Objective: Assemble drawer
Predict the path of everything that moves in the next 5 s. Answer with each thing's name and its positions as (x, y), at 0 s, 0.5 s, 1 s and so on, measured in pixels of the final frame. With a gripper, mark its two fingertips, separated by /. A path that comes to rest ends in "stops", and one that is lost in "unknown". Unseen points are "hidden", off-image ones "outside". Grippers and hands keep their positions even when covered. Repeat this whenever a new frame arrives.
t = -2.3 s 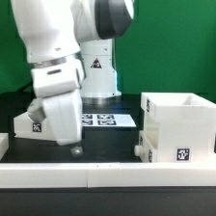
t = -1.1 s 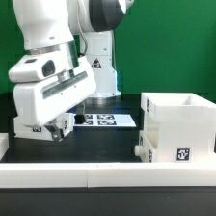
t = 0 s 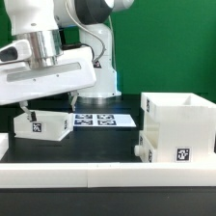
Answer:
small white drawer with knob: (44, 125) (44, 125) (44, 125) (44, 125) (44, 125) (44, 125) (46, 125) (58, 124) (72, 119) (77, 118) (84, 124)
gripper: (36, 120)/(67, 113) (39, 117)/(68, 114) (44, 116)/(70, 115) (53, 121)/(78, 120) (56, 127)/(82, 127) (59, 128)/(79, 128) (68, 128)/(70, 128) (79, 127)/(81, 127) (100, 118)/(102, 118) (102, 116)/(104, 115) (99, 118)/(101, 118)

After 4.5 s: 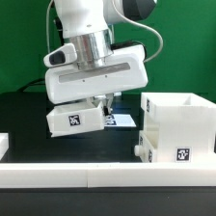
small white drawer with knob: (77, 118) (84, 124) (90, 123) (99, 123) (102, 123) (105, 124) (112, 125) (116, 126) (120, 128) (123, 129) (126, 130)
gripper: (102, 116)/(104, 115) (99, 118)/(101, 118) (96, 119)/(97, 118) (94, 119)/(95, 119) (91, 120)/(91, 119) (98, 120)/(98, 119) (99, 121)/(99, 120) (101, 123)/(100, 122) (103, 125)/(103, 124) (104, 126)/(104, 125) (107, 127)/(107, 126)

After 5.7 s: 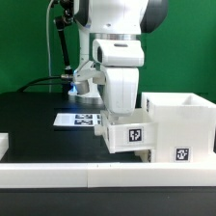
small white drawer with knob: (130, 131) (135, 130) (138, 130) (138, 129) (138, 129) (138, 129) (138, 129) (145, 129) (159, 129) (170, 129) (172, 129)
gripper: (111, 127)/(111, 126) (118, 127)/(118, 126) (119, 127)/(119, 126) (120, 128)/(118, 123) (120, 112)/(114, 103) (104, 111)/(96, 101) (89, 131)/(82, 117) (110, 137)/(102, 121) (127, 135)/(120, 120) (142, 137)/(134, 122) (130, 138)/(123, 121)

